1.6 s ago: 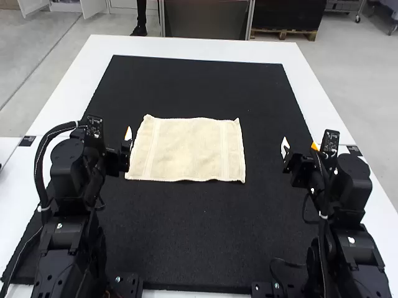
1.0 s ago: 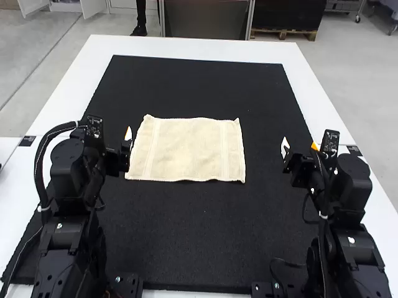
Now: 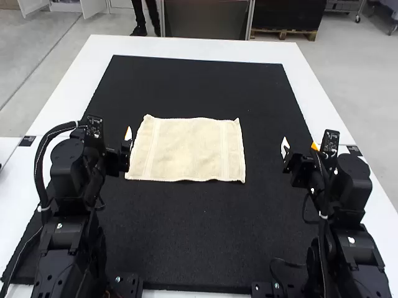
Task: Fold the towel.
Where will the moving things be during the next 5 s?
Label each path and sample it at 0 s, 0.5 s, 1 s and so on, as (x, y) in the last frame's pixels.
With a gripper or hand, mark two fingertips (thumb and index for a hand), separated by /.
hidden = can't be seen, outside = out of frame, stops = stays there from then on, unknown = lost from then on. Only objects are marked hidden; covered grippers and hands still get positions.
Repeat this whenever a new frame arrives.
robot's left gripper: (97, 124)/(129, 129) (97, 124)/(129, 129) (86, 96)/(121, 102) outside (99, 70)/(126, 66) (116, 117)/(139, 116) (122, 112)/(144, 112) (126, 120)/(146, 121) (128, 117)/(147, 119) (132, 123)/(151, 124) (135, 124)/(147, 125)
robot's right gripper: (286, 139)/(315, 140) (286, 139)/(315, 140) (292, 120)/(326, 112) (309, 36)/(346, 32) (310, 66)/(336, 72) (270, 108)/(292, 107) (253, 122)/(272, 119) (240, 122)/(257, 118) (232, 122)/(249, 119) (230, 121)/(247, 118) (236, 122)/(240, 121)

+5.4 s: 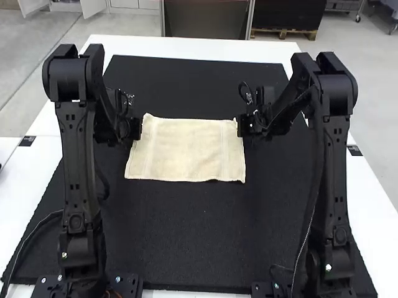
cream towel: (187, 149) (187, 148) (188, 144) (187, 144) (186, 148) (186, 156) (185, 163) (185, 164) (184, 164) (183, 164) (180, 163)
robot's left gripper: (142, 124)/(142, 124) (144, 123)/(144, 123) (142, 113)/(142, 113) (137, 112)/(137, 112) (131, 122)/(131, 122) (128, 132)/(128, 132) (128, 151)/(128, 151) (123, 158)/(127, 158) (101, 152)/(124, 150) (93, 147)/(116, 142) (89, 136)/(113, 131)
robot's right gripper: (237, 122)/(237, 122) (237, 120)/(237, 120) (241, 105)/(241, 105) (241, 108)/(241, 108) (243, 118)/(243, 118) (245, 132)/(245, 132) (246, 152)/(246, 152) (239, 156)/(251, 154) (236, 162)/(253, 159) (239, 162)/(239, 162) (238, 160)/(238, 160)

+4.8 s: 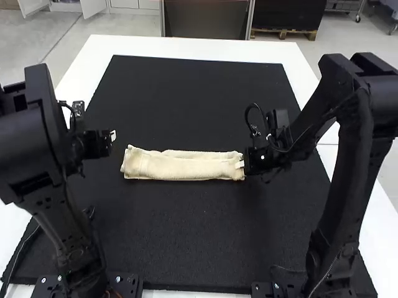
cream towel: (182, 164) (178, 162) (173, 161) (168, 160) (161, 159) (157, 158) (155, 159) stops
robot's left gripper: (90, 136)/(114, 131) (89, 139)/(113, 132) (89, 140)/(113, 133) (91, 145)/(114, 138) (89, 141)/(114, 134) (90, 141)/(114, 135) (91, 146)/(115, 139) stops
robot's right gripper: (238, 163)/(238, 163) (237, 136)/(237, 136) (204, 137)/(204, 137) (179, 140)/(179, 140) (161, 137)/(161, 137) (149, 137)/(149, 137) (141, 141)/(141, 141) (131, 133)/(140, 130) (139, 135)/(139, 135) (141, 148)/(141, 148) (143, 159)/(143, 159)

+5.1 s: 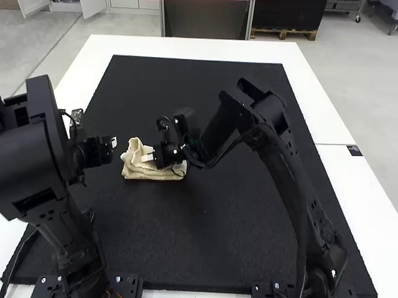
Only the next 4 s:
human hand: outside outside outside outside outside (369, 125)/(361, 131) (368, 141)/(363, 147) (367, 150)/(362, 156) outside
robot's left gripper: (91, 145)/(115, 138) (86, 106)/(111, 98) (108, 34)/(134, 27) (91, 4)/outside (72, 7)/(109, 7) (61, 10)/(106, 23) (87, 75)/(122, 86) (77, 120)/(111, 117) (78, 127)/(111, 123)
robot's right gripper: (142, 156)/(142, 156) (165, 62)/(165, 62) outside outside outside (354, 18)/(397, 2) (307, 89)/(348, 80) (293, 137)/(324, 135) (292, 140)/(323, 139)

